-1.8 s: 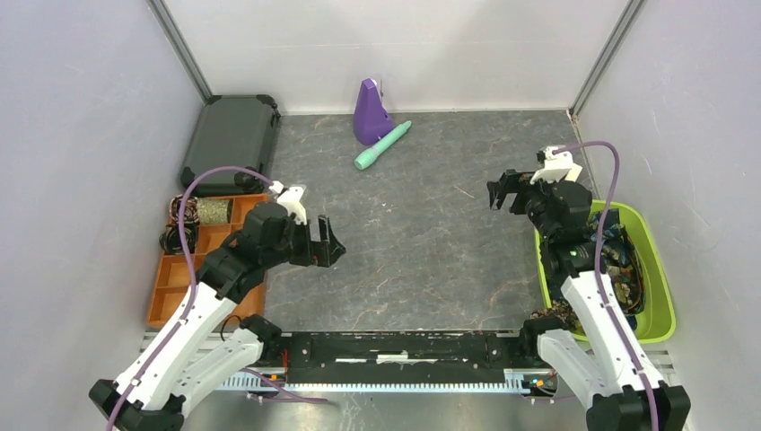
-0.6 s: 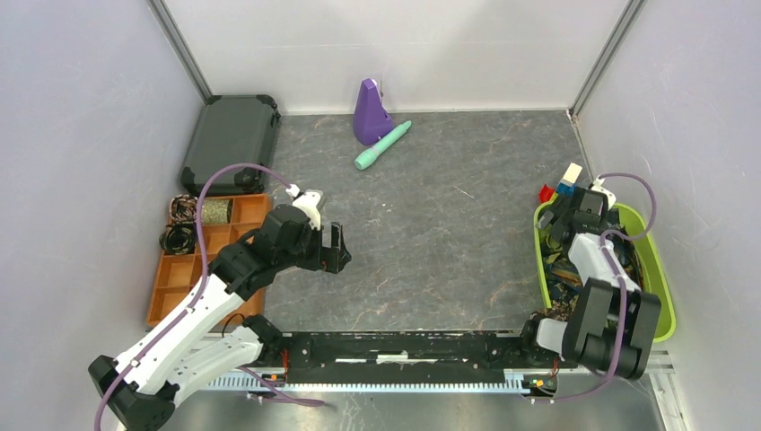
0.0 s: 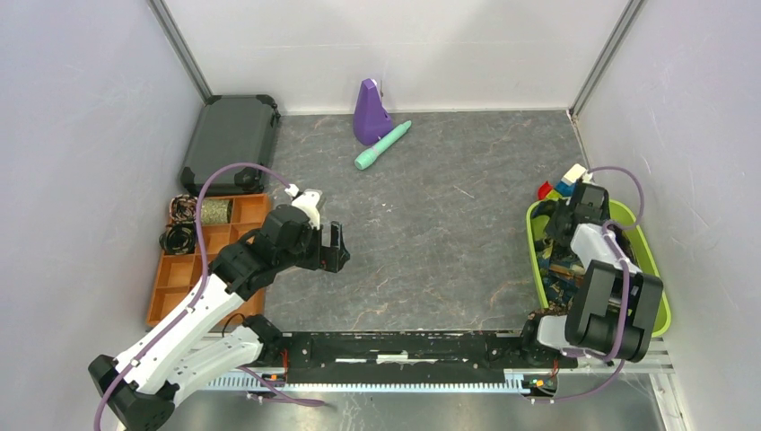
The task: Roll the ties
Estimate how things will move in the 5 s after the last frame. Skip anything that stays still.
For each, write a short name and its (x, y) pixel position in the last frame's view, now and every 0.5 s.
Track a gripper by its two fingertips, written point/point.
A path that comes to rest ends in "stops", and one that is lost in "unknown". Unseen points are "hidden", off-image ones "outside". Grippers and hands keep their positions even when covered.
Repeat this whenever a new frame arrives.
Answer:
blue and yellow floral tie: (573, 230) (580, 197) (533, 190) (465, 194) (378, 187) (410, 207) (416, 198) (406, 177) (396, 170) (392, 175) (392, 183)
robot's left gripper: (317, 248)/(348, 255) (315, 248)/(346, 254) (314, 247)/(345, 253) (314, 247)/(345, 254) (315, 245)/(345, 252) (318, 247)/(347, 256) (361, 266)/(385, 274) (389, 237)/(407, 255) (393, 224)/(412, 245) (376, 225)/(395, 251) (374, 217)/(394, 244)
robot's right gripper: (550, 232)/(550, 232) (586, 172)/(587, 172) (548, 149)/(548, 149) (450, 183)/(450, 183) (357, 161)/(357, 161) (408, 193)/(408, 193) (422, 144)/(422, 144) (396, 143)/(396, 143) (380, 158)/(380, 158) (377, 159)/(377, 159) (374, 167)/(374, 167)

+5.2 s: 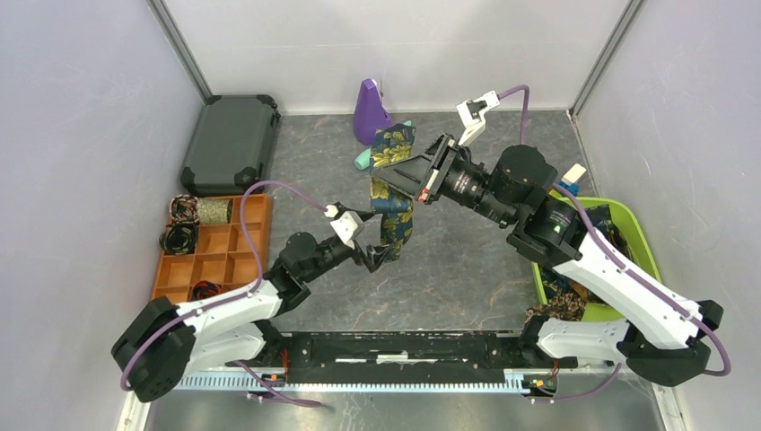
blue and yellow floral tie: (391, 187) (395, 183) (395, 207) (399, 229) (404, 251) (410, 248) (414, 236) (415, 231) (415, 231) (414, 231) (413, 223)
robot's left gripper: (376, 214)/(397, 241) (394, 221)/(400, 230) (398, 249)/(398, 249) (371, 301)/(371, 301) (369, 318)/(369, 318) (375, 311)/(375, 311) (369, 313)/(374, 313) (353, 292)/(376, 294) (349, 310)/(375, 318) (355, 315)/(380, 323) (360, 315)/(384, 324)
robot's right gripper: (374, 169)/(374, 169) (377, 169)/(377, 169) (383, 176)/(383, 176) (397, 213)/(397, 213) (420, 229)/(421, 230) (425, 194)/(443, 208) (450, 159)/(467, 177) (434, 214)/(457, 214) (432, 210)/(453, 203) (409, 208)/(422, 203) (414, 175)/(424, 178)

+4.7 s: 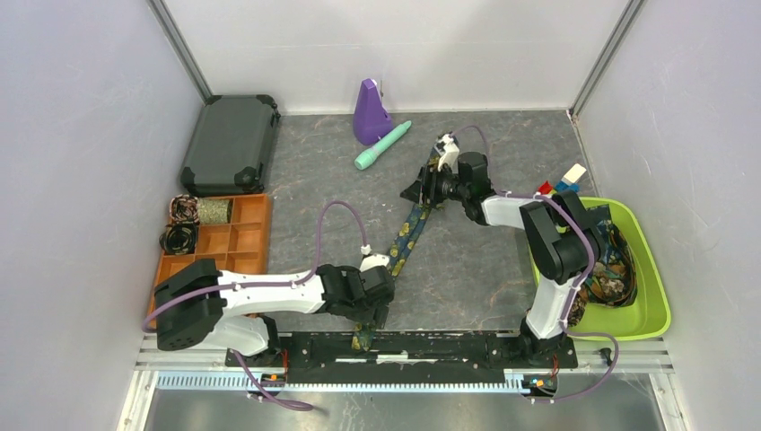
blue and yellow floral tie: (411, 230) (415, 218) (418, 209) (419, 206) (420, 205) (422, 204) (420, 205) (417, 211) (414, 217) (407, 227) (403, 232)
robot's left gripper: (358, 315)/(383, 324) (364, 316)/(388, 323) (382, 317)/(401, 322) (399, 324)/(407, 325) (362, 319)/(390, 327) (379, 273)/(406, 280) (395, 282)/(395, 282) (383, 317)/(383, 317) (374, 325)/(374, 325) (346, 336)/(348, 336) (341, 336)/(342, 336)
robot's right gripper: (403, 194)/(416, 191) (419, 167)/(429, 174) (428, 133)/(437, 145) (442, 110)/(449, 127) (439, 112)/(446, 130) (435, 119)/(443, 136) (435, 121)/(443, 138) (435, 107)/(443, 124) (435, 113)/(447, 129) (445, 134)/(460, 141) (448, 166)/(454, 168)

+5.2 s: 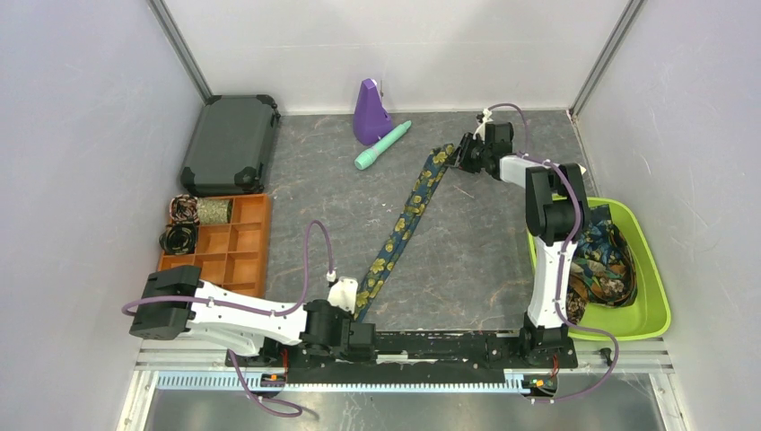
blue and yellow floral tie: (403, 232) (400, 236) (396, 243) (426, 242) (442, 236) (440, 238) (440, 238) (438, 242) (433, 247) (424, 255) (420, 258)
robot's left gripper: (340, 336)/(341, 336) (335, 338)/(336, 339) (315, 346)/(334, 345) (326, 327)/(355, 328) (347, 293)/(375, 293) (360, 288)/(382, 290) (367, 282)/(383, 286) (376, 289)/(376, 289) (372, 289)/(372, 289) (349, 317)/(349, 317) (336, 325)/(345, 327)
robot's right gripper: (447, 163)/(452, 164) (447, 160)/(447, 160) (457, 166)/(457, 166) (512, 179)/(512, 179) (529, 174)/(532, 179) (501, 181)/(510, 187) (463, 218)/(472, 220) (457, 233)/(462, 235) (457, 239)/(464, 241) (459, 229)/(467, 231) (463, 223)/(471, 226)

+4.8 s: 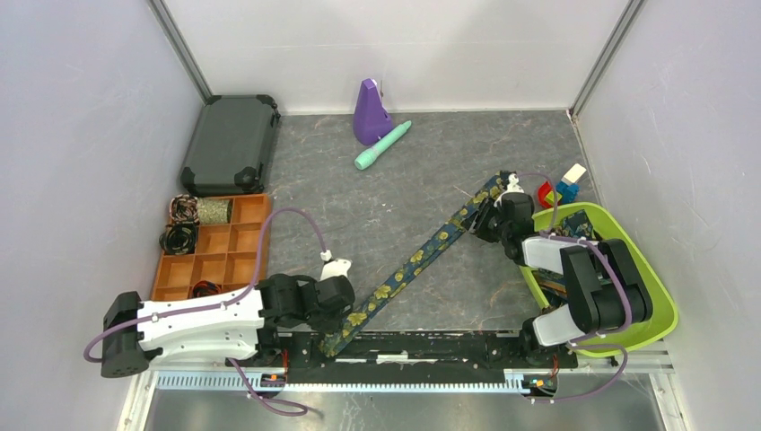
blue and yellow floral tie: (420, 258) (420, 258) (423, 254) (430, 242) (431, 232) stops
robot's left gripper: (341, 326)/(341, 326) (333, 324)/(347, 328) (358, 328)/(371, 332) (379, 309)/(389, 312) (366, 272)/(372, 273) (320, 264)/(353, 267) (294, 276)/(316, 268) (288, 278)/(305, 268) stops
robot's right gripper: (464, 223)/(471, 226) (463, 203)/(470, 206) (459, 207)/(463, 209) (474, 194)/(477, 196) (479, 193)/(481, 194) (464, 181)/(475, 185) (388, 224)/(391, 223) (326, 254)/(326, 254) (317, 277)/(317, 277) (319, 280)/(319, 280) (321, 265)/(321, 265)

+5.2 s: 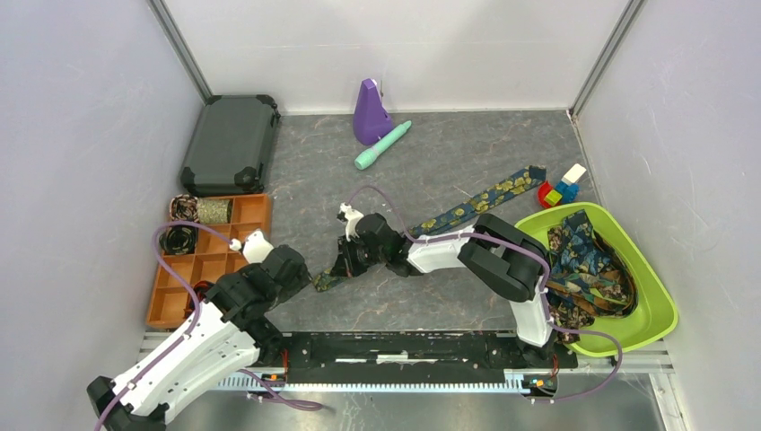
robot's left gripper: (288, 286)/(307, 273) (295, 292)/(313, 279) (305, 296)/(316, 283) (310, 294)/(318, 283) (317, 288)/(320, 284) (317, 281)/(317, 281) (307, 282)/(307, 282) (305, 281)/(305, 281) stops
robot's right gripper: (332, 273)/(332, 273) (337, 276)/(337, 276) (343, 269)/(343, 269) (358, 279)/(358, 279) (358, 279)/(358, 279) (355, 277)/(355, 277) (324, 270)/(324, 270) (315, 279)/(315, 279) (324, 275)/(324, 275) (319, 274)/(319, 274) (311, 280)/(311, 280)

